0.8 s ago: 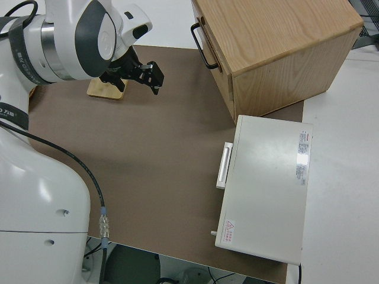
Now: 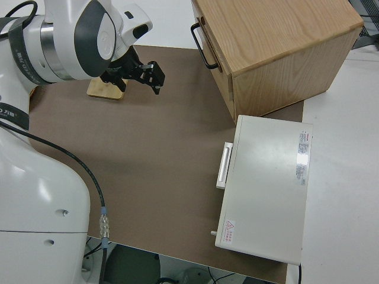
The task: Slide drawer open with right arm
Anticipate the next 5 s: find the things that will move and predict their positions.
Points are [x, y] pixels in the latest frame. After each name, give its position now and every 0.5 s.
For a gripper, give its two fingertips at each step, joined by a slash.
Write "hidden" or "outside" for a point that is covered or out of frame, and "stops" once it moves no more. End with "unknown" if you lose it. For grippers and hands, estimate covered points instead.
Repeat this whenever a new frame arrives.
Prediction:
wooden drawer with black handle: [256, 37] [256, 37] [256, 37] [256, 37] [256, 37] [256, 37] [255, 37] [254, 38] [252, 39] [244, 42] [221, 51]
robot's right gripper: [160, 92]/[128, 90] [173, 84]/[142, 86] [165, 60]/[144, 73] [159, 44]/[148, 64] [168, 37]/[165, 60] [183, 35]/[186, 59] [197, 33]/[202, 57] [207, 36]/[209, 52] [209, 42]/[209, 47] [200, 46]/[201, 51] [173, 57]/[174, 61]

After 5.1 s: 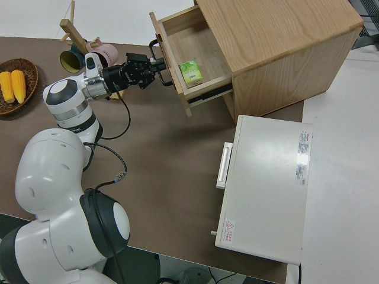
wooden drawer with black handle: [216, 53] [191, 63] [182, 66] stops
small green packet: [191, 72] [164, 83] [155, 87] stops
robot's right gripper: [166, 60]/[167, 64] [139, 71]/[140, 76] [127, 75]/[129, 80] [126, 75]/[129, 80] [115, 71]/[125, 87] [111, 79]/[119, 94] [87, 86]/[86, 99] [102, 83]/[88, 90] [141, 77]/[115, 78] [176, 75]/[145, 72] [179, 76]/[147, 73]

